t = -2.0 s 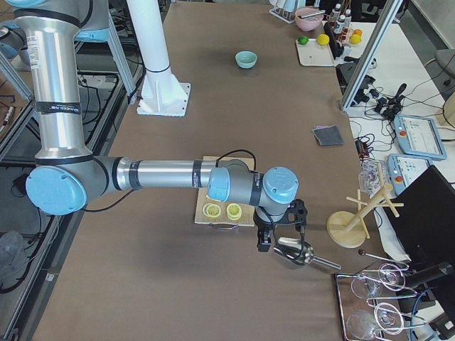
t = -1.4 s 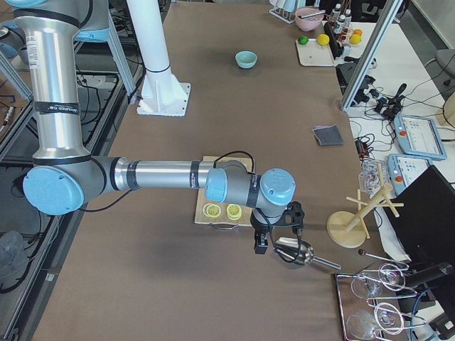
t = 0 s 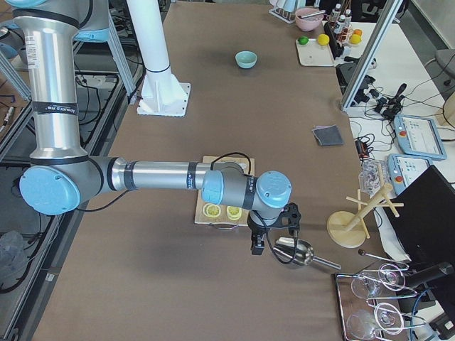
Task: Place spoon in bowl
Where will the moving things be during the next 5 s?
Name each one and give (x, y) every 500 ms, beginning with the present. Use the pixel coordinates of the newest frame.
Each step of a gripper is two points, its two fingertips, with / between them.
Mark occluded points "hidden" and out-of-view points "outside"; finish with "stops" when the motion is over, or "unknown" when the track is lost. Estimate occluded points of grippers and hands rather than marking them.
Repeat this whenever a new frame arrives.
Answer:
mint green bowl: (246, 60) (246, 60) (246, 60) (246, 60) (246, 60) (246, 60) (246, 61) (252, 65) (257, 71) (251, 89) (248, 98)
left gripper: (257, 255)/(257, 250) (258, 252)/(258, 248) (259, 250)/(259, 245) (258, 250)/(258, 245) (258, 249)/(258, 244) (257, 249)/(257, 244) (255, 249)/(255, 244) (262, 241)/(262, 236) (269, 231)/(269, 226) (268, 225)/(268, 220) (267, 209)/(267, 204)
right gripper: outside outside (253, 38)/(255, 36) (248, 47)/(250, 45) (245, 53)/(247, 50) (245, 56)/(246, 53) (246, 57)/(247, 54) (252, 60)/(253, 58) (256, 65)/(257, 63) (251, 81)/(251, 79) (250, 87)/(250, 84)

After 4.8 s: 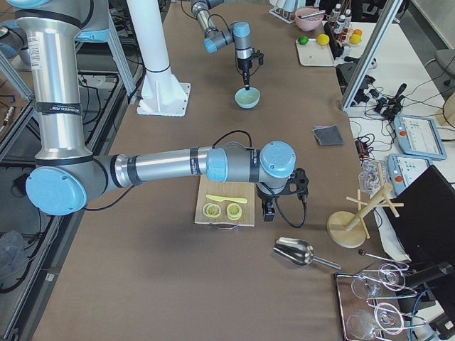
white spoon: hidden (232, 166) (232, 166) (232, 166) (232, 166) (232, 166) (234, 161) (236, 156) (238, 151) (241, 127) (245, 101)
left gripper: (268, 221)/(268, 216) (265, 196)/(265, 191) (252, 184)/(252, 180) (237, 175)/(237, 171) (228, 170)/(228, 165) (226, 171)/(226, 165) (228, 165)/(228, 161) (230, 160)/(230, 156) (232, 154)/(232, 151) (235, 130)/(235, 127) (240, 104)/(240, 101)
right gripper: (247, 90)/(247, 88) (252, 83)/(253, 80) (261, 72)/(261, 68) (269, 60)/(270, 57) (275, 53)/(275, 49) (275, 53)/(276, 50) (275, 53)/(276, 50) (275, 53)/(276, 50) (275, 53)/(276, 50) (278, 45)/(279, 42) (282, 37)/(283, 34)

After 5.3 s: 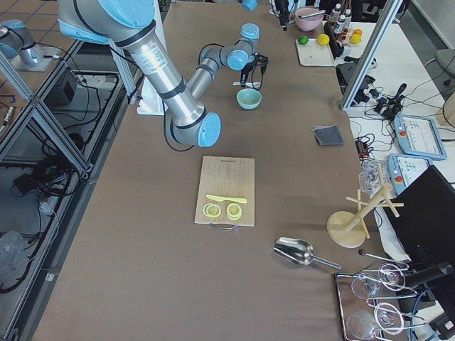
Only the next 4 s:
white spoon: (247, 84) (246, 89) (245, 94) (244, 97) stops
left gripper: (242, 87)/(242, 84) (241, 91)/(241, 89) (240, 96)/(240, 93) (244, 97)/(244, 94) (268, 109)/(268, 105) (278, 165)/(278, 161) (282, 206)/(282, 201) (274, 221)/(274, 216) (267, 236)/(267, 231)

